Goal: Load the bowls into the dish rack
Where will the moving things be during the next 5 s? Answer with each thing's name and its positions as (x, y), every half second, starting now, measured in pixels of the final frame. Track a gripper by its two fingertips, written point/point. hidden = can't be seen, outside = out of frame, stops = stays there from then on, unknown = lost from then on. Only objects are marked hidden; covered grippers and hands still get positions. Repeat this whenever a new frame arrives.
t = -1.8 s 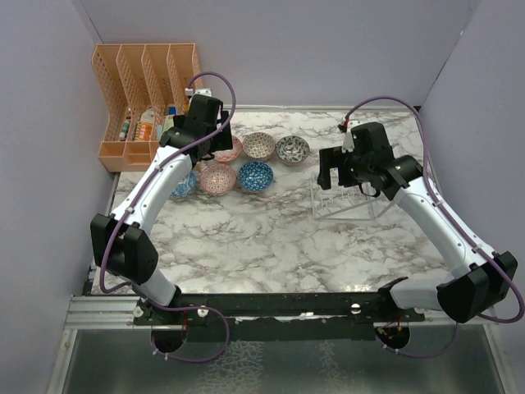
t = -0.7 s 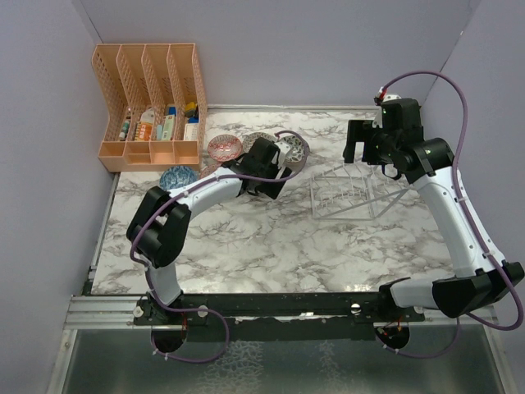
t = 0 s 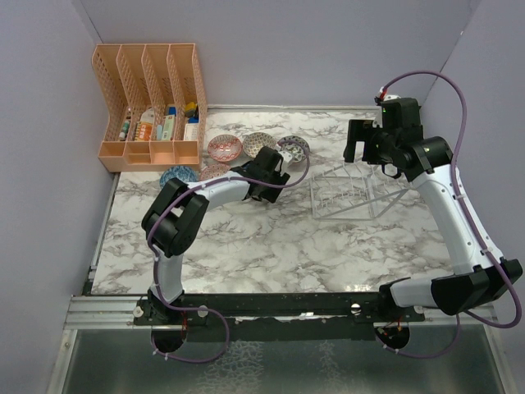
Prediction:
bowl with dark blue inside and red-patterned outside: hidden (258, 179) (282, 176) (310, 177) (322, 182) (325, 186) (327, 187) (331, 186) (334, 183) (337, 183) (340, 189)
white wire dish rack: (358, 191) (358, 191) (358, 191) (358, 191) (358, 191) (358, 191) (358, 191) (361, 191) (365, 190) (366, 190) (371, 188)
robot's left gripper: (264, 188)/(276, 196) (272, 186)/(273, 186) (299, 173)/(299, 173) (310, 171)/(310, 171) (323, 168)/(323, 168) (323, 170)/(323, 169) (324, 173)/(324, 172) (326, 174)/(326, 173) (333, 169)/(332, 168) (334, 168)/(334, 168) (337, 175)/(337, 175)

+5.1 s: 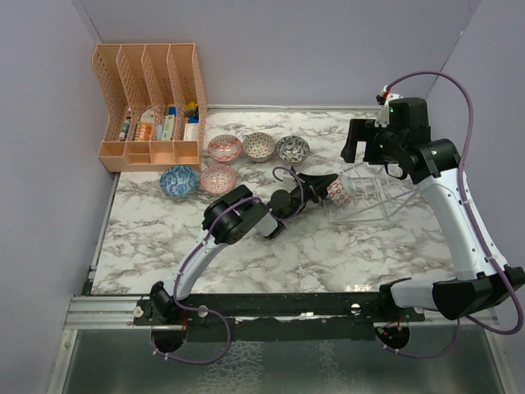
robot's left gripper: (338, 177)/(337, 176) (336, 185)/(333, 178) (339, 185)/(336, 177) (342, 186)/(340, 176) (338, 197)/(335, 179) (322, 199)/(323, 180) (293, 166)/(309, 156) (228, 191)/(252, 193) (224, 185)/(242, 189) (226, 188)/(235, 190) (235, 189)/(235, 189)
robot's right gripper: (344, 153)/(376, 154) (343, 154)/(375, 154) (343, 154)/(375, 154) (343, 154)/(375, 154) (343, 154)/(375, 154) (344, 153)/(376, 153) (345, 140)/(377, 140) (343, 138)/(374, 137) (342, 139)/(373, 139) (341, 139)/(372, 139) (346, 134)/(378, 135)

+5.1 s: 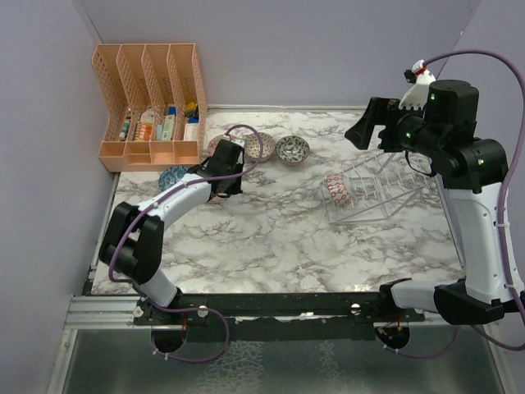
bowl with pink inside and dotted white outside: (218, 186) (288, 167) (335, 161) (362, 170) (365, 171) (364, 179) (364, 179) (361, 177) (360, 178) (358, 180) (354, 183)
robot's left gripper: (238, 188)/(239, 188) (293, 157)/(294, 156) (335, 146)/(335, 146) (360, 156)/(360, 155) (365, 155)/(365, 155) (364, 166)/(364, 166) (364, 166)/(364, 165) (360, 163)/(360, 162) (359, 164)/(359, 164) (358, 169)/(359, 166) (356, 176)/(357, 169)
robot's right gripper: (347, 134)/(379, 134) (353, 120)/(386, 121) (354, 113)/(384, 115) (352, 113)/(381, 114) (352, 118)/(381, 118) (352, 120)/(382, 119) (351, 125)/(381, 124) (350, 125)/(380, 125) (349, 127)/(379, 126) (348, 128)/(378, 128) (347, 132)/(377, 132)

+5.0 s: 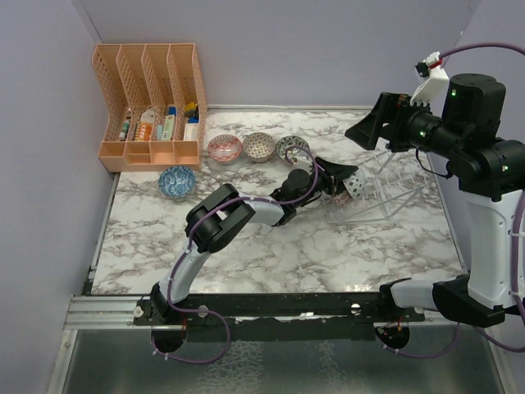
bowl with light blue inside and blue-dotted outside: (178, 181) (178, 181) (178, 181) (178, 181) (178, 181) (178, 181) hidden hidden hidden hidden (177, 192)
robot's left gripper: (356, 175)/(357, 168) (354, 177)/(356, 169) (353, 182)/(358, 170) (347, 184)/(354, 170) (338, 184)/(346, 170) (333, 187)/(342, 173) (290, 168)/(305, 156) (195, 180)/(214, 174) (180, 180)/(197, 180) (185, 192)/(200, 193) (190, 193)/(190, 193)
robot's right gripper: (347, 132)/(377, 131) (348, 134)/(377, 133) (347, 137)/(376, 136) (346, 137)/(375, 136) (345, 138)/(374, 137) (346, 140)/(375, 139) (349, 134)/(377, 131) (343, 135)/(367, 131) (341, 136)/(366, 132) (341, 136)/(365, 132) (344, 132)/(370, 129)

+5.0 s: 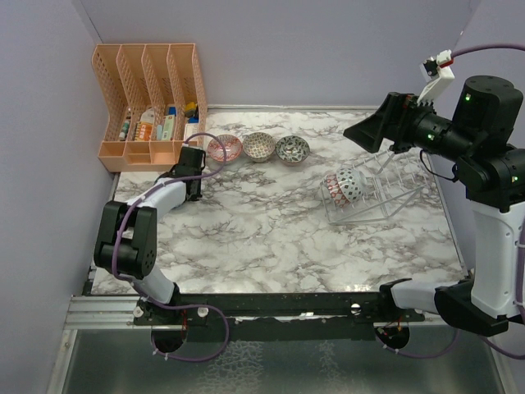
bowl with light blue inside and blue-dotted outside: (177, 192) (198, 176) (290, 154) (355, 164) (380, 170) (377, 180) (376, 177) (374, 177) (372, 177) (363, 181) (363, 181)
robot's left gripper: (189, 194)/(190, 194) (209, 171)/(210, 171) (301, 145)/(301, 145) (363, 152)/(363, 152) (381, 159)/(381, 158) (379, 169)/(379, 168) (376, 165)/(376, 165) (372, 165)/(372, 164) (372, 167)/(372, 166) (366, 174)/(367, 171) (360, 178)/(362, 174)
robot's right gripper: (346, 131)/(372, 128) (352, 123)/(381, 121) (352, 113)/(379, 112) (353, 108)/(378, 107) (352, 108)/(377, 105) (351, 112)/(377, 108) (350, 115)/(376, 111) (348, 117)/(373, 114) (346, 118)/(372, 116) (345, 120)/(370, 118) (344, 122)/(369, 120)

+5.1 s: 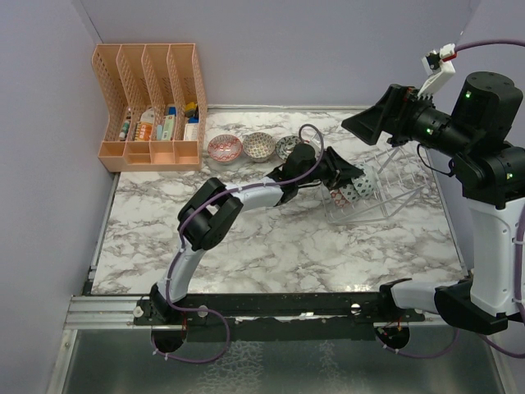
bowl with red-patterned inside and grey outside: (224, 149) (224, 149) (224, 149) (224, 149) (224, 149) hidden hidden hidden (280, 163) (316, 156) (360, 153)
robot's left gripper: (359, 177)/(362, 173) (352, 179)/(358, 172) (336, 178)/(344, 171) (266, 149)/(284, 145) (229, 150)/(248, 160) (225, 159)/(240, 169) (229, 163)/(235, 167) (233, 168)/(233, 169) (288, 169)/(288, 169) (329, 144)/(329, 144) (367, 148)/(367, 148)
robot's right gripper: (344, 122)/(369, 120) (344, 123)/(369, 121) (344, 123)/(369, 121) (344, 123)/(367, 118) (338, 122)/(360, 118) (335, 120)/(357, 117) (334, 119)/(356, 116) (335, 119)/(357, 117) (346, 112)/(368, 110) (372, 90)/(391, 87) (366, 90)/(385, 87)

